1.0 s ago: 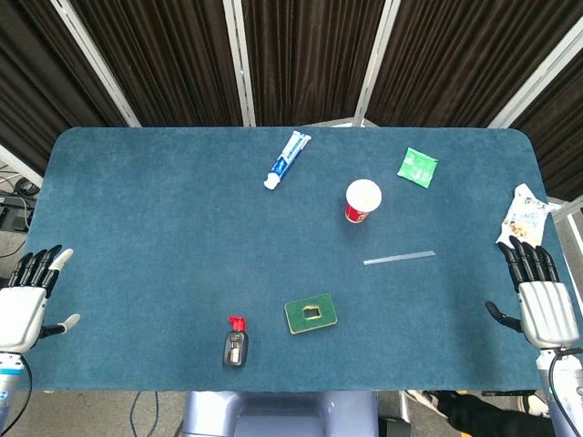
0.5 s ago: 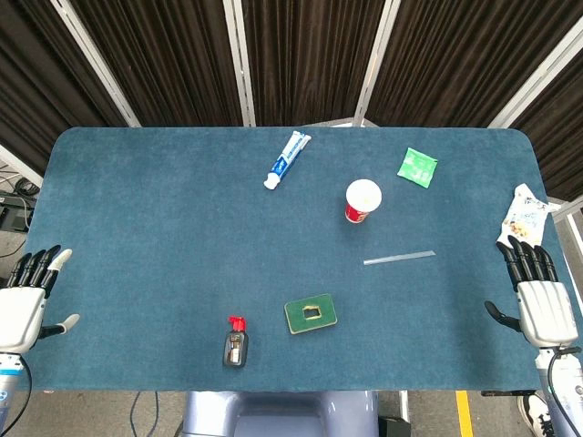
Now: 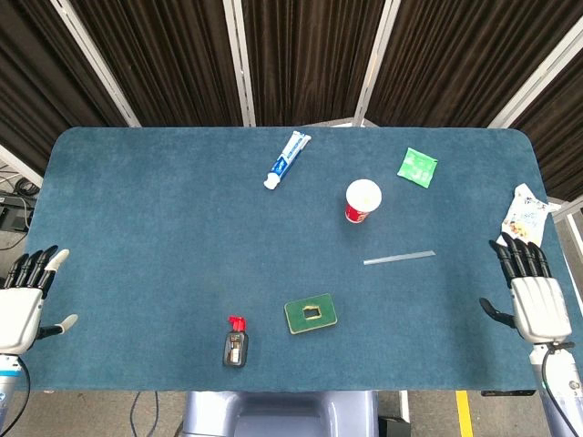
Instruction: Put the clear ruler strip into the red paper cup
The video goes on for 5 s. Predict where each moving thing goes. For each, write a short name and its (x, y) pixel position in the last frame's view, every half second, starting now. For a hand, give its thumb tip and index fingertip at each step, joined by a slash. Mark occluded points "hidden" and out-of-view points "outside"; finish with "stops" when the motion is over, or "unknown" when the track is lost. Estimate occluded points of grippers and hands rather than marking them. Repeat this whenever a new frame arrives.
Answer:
clear ruler strip: (399, 258) (399, 258) (399, 258) (399, 258) (399, 258) (399, 258) (399, 258) (397, 255) (394, 223) (394, 165) (391, 151)
right robot hand: (482, 300)/(491, 241) (435, 268)/(435, 240) (410, 264)/(408, 244) (403, 262)/(401, 244) (397, 263)/(397, 250) (389, 265)/(388, 254) (386, 265)/(385, 256) (382, 259)/(382, 251) (380, 226)/(382, 216) (395, 161)/(399, 151) (394, 149)/(400, 139)

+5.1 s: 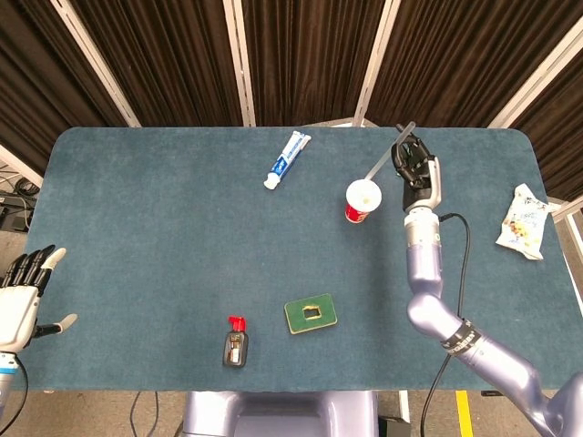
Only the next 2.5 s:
clear ruler strip: (390, 151) (387, 162) (388, 168) (388, 173) (382, 180) (376, 188)
right robot hand: (394, 149)/(399, 139) (390, 161)/(395, 153) (391, 166)/(397, 159) (391, 172)/(397, 164) (384, 179)/(390, 170) (376, 186)/(383, 168)

